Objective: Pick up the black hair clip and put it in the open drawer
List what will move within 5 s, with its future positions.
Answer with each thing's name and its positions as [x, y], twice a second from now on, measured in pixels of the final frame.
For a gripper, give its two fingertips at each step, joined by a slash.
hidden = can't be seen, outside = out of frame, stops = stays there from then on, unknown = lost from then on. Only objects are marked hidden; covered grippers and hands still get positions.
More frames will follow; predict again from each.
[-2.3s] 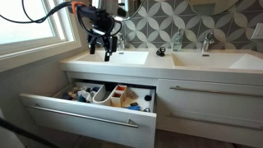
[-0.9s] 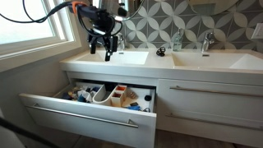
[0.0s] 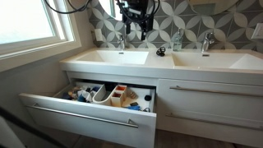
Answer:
gripper: [142, 40]/[129, 34] [155, 33]/[142, 29] [158, 31]/[146, 27] [158, 32]/[146, 27] [160, 31]/[148, 27] [161, 36]/[150, 30] [163, 41]/[153, 35] [163, 44]/[154, 38] [163, 47]/[155, 40] [164, 47]/[157, 41] [165, 47]/[159, 42]

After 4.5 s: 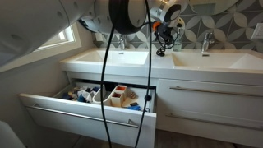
black hair clip: [161, 52] [161, 52] [161, 52] [161, 51] [158, 49] [156, 47] [154, 47] [149, 48] [145, 49] [136, 54] [127, 63]
gripper: [164, 47]/[157, 41] [165, 47]/[158, 42] [163, 47]/[159, 44] [162, 48]/[161, 47] [162, 46]/[162, 46] [157, 43]/[156, 43] [156, 41]/[155, 40] [152, 41]/[152, 40] [150, 41]/[149, 40] [137, 48]/[136, 48] [129, 57]/[128, 57]

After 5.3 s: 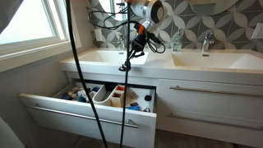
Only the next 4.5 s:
black hair clip: [125, 67] [125, 71] [122, 80] [122, 87] [125, 89] [128, 91] [130, 93] [131, 98] stops
gripper: [128, 61]/[127, 60] [128, 64]/[127, 63] [124, 75]/[124, 75] [124, 80]/[123, 79] [127, 85]/[127, 85] [132, 89]/[132, 88] [132, 89]/[131, 88] [132, 92]/[131, 92] [135, 95]/[130, 89] [140, 90]/[128, 83]

